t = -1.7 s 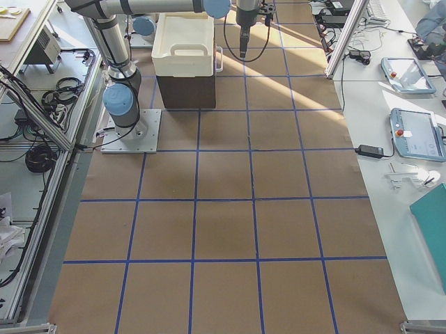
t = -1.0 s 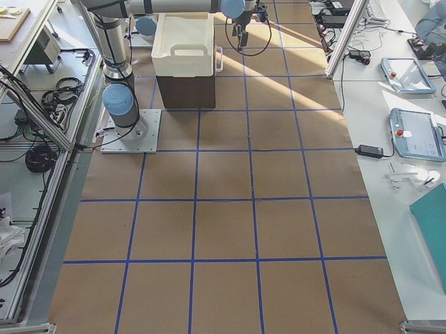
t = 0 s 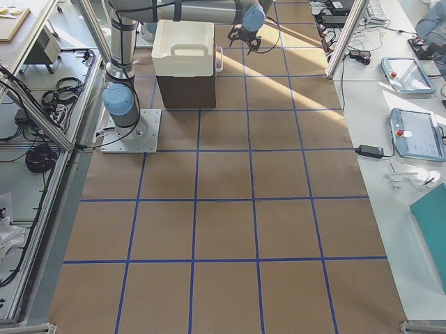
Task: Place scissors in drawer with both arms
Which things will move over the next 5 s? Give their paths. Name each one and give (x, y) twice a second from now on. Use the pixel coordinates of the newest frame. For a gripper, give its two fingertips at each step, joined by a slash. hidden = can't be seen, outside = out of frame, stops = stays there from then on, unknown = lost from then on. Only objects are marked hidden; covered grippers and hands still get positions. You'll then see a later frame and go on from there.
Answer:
wooden drawer with white handle: (197, 63) (197, 63) (197, 63) (197, 63) (197, 63) (198, 63) (204, 63) (212, 63) (221, 63) (229, 63) (233, 64)
robot's left gripper: outside outside outside (259, 3)/(246, 3) (260, 8)/(247, 8) (261, 10)/(248, 10) (260, 12)/(248, 12) (259, 12)/(249, 12) (257, 12)/(253, 12) (258, 10)/(254, 10) (259, 6)/(254, 6)
robot's right gripper: (231, 47)/(247, 54) (221, 52)/(237, 58) (219, 56)/(234, 61) (218, 58)/(232, 64) (217, 60)/(229, 65) (219, 61)/(230, 66) (226, 63)/(236, 66) (235, 63)/(245, 66) (243, 64)/(254, 67) (251, 64)/(261, 66) (255, 65)/(266, 66)

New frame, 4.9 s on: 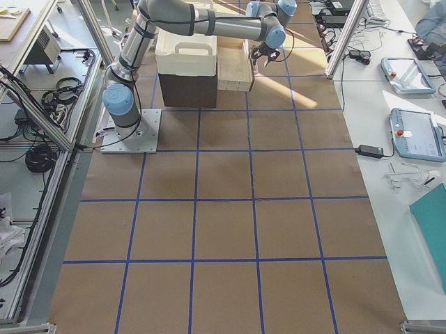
orange-handled scissors: hidden hidden hidden hidden (243, 34) (238, 36) (234, 39) (232, 45) (230, 50) (230, 53) (231, 56)
robot's left gripper: (259, 7)/(254, 7) (259, 3)/(254, 3) (260, 3)/(255, 2) (259, 6)/(254, 6) (256, 16)/(251, 16) (248, 30)/(242, 30) (238, 43)/(232, 42) (234, 48)/(228, 47) (233, 51)/(227, 50) (237, 50)/(226, 50) (244, 34)/(229, 37)
robot's right gripper: (254, 65)/(265, 66) (256, 64)/(267, 66) (255, 56)/(272, 58) (248, 41)/(266, 46) (235, 35)/(248, 45) (232, 35)/(239, 48) (236, 41)/(239, 54) (237, 40)/(238, 53) stops

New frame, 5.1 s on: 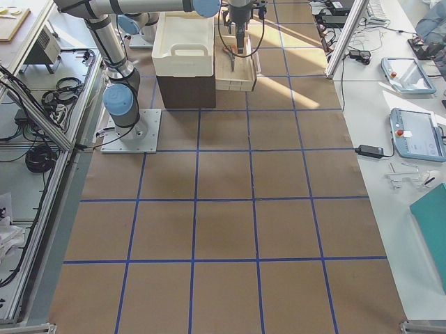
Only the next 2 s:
robot's left gripper: (246, 26)/(232, 31) outside/(239, 6) outside outside outside

